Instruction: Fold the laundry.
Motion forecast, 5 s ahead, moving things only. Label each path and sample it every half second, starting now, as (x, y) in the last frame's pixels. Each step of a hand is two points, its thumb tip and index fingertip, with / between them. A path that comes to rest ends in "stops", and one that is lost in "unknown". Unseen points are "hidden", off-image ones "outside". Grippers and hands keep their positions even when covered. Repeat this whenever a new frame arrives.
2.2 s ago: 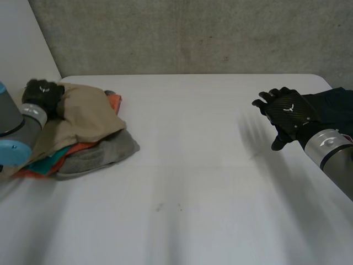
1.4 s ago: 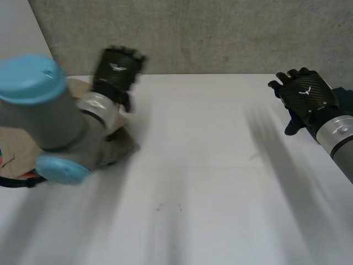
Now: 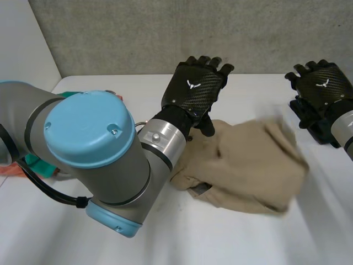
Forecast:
khaki shorts: (233, 163) (234, 165) (234, 165) (207, 138) (162, 94) (175, 122) (188, 150) (203, 152) (207, 151) (207, 151) (209, 153)
left robot hand: (210, 134)/(232, 67) (160, 131)/(176, 75) (160, 147)/(174, 109) (156, 95)/(166, 72) (138, 8)/(145, 1) (144, 58)/(156, 28) (149, 109)/(167, 55) (136, 122)/(151, 64) (130, 127)/(144, 71) (123, 138)/(142, 95) (131, 141)/(152, 106)
right robot hand: (301, 126)/(286, 76) (296, 163)/(272, 114) (287, 190)/(259, 142) (291, 180)/(266, 132) (296, 165)/(275, 116) (282, 185)/(261, 140) (268, 204)/(247, 163) (293, 140)/(281, 123) (279, 137)/(261, 97) (219, 186)/(200, 150) (213, 182)/(195, 154)

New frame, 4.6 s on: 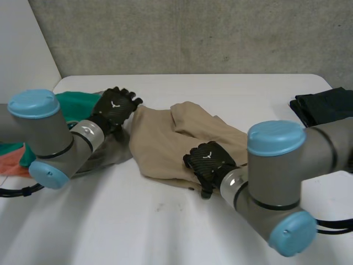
khaki shorts: (207, 151) (210, 154) (222, 156) (238, 156) (245, 156) (246, 161) (236, 145) (223, 137) (212, 132) stops
left robot hand: (121, 140)/(141, 100) (134, 141)/(155, 108) (140, 141)/(162, 112) (147, 128)/(168, 94) (146, 139)/(164, 99) (154, 140)/(167, 111) (146, 108)/(161, 77) (157, 128)/(171, 100) (170, 150)/(182, 126) (166, 128)/(182, 99) (169, 123)/(187, 91)
right robot hand: (205, 197)/(186, 163) (215, 179)/(198, 152) (237, 163)/(223, 139) (257, 140)/(245, 118) (260, 124)/(247, 101) (251, 126)/(239, 103) (265, 116)/(253, 95) (268, 127)/(256, 111) (269, 141)/(255, 121) (272, 153)/(254, 107) (257, 201)/(244, 162)

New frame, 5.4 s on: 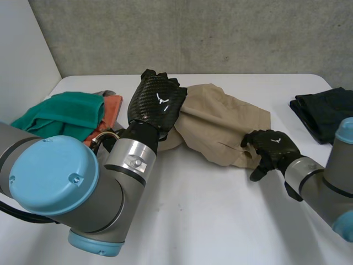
khaki shorts: (210, 127) (204, 125) (202, 128) (209, 139) (210, 139) (209, 138) (209, 137) (210, 136) (214, 115) (210, 71) (213, 127)
left robot hand: (168, 123)/(185, 92) (159, 127)/(176, 96) (153, 137)/(168, 108) (153, 153)/(166, 126) (151, 142)/(163, 113) (148, 142)/(160, 113) (141, 154)/(155, 125) (132, 168)/(148, 140) (152, 98)/(161, 72) (145, 70)/(157, 40) (149, 151)/(162, 125)
right robot hand: (252, 179)/(242, 145) (253, 155)/(244, 132) (256, 145)/(245, 128) (268, 176)/(251, 149) (277, 185)/(268, 153) (272, 187)/(260, 153) (279, 173)/(264, 147) (290, 156)/(271, 139) (285, 97)/(272, 78) (279, 76)/(267, 51) (272, 160)/(255, 138)

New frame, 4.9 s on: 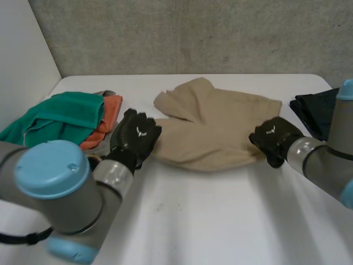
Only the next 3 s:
khaki shorts: (212, 126) (216, 129) (220, 132) (223, 134) (223, 134) (226, 136) (223, 139)
left robot hand: (146, 156)/(160, 130) (160, 132)/(172, 104) (173, 108)/(183, 79) (186, 84)/(195, 54) (163, 142)/(178, 92) (153, 148)/(167, 93) (145, 135)/(157, 78)
right robot hand: (271, 163)/(254, 142) (275, 144)/(261, 120) (279, 125)/(267, 98) (282, 106)/(274, 76) (284, 158)/(274, 122) (256, 158)/(249, 143) (204, 152)/(194, 142)

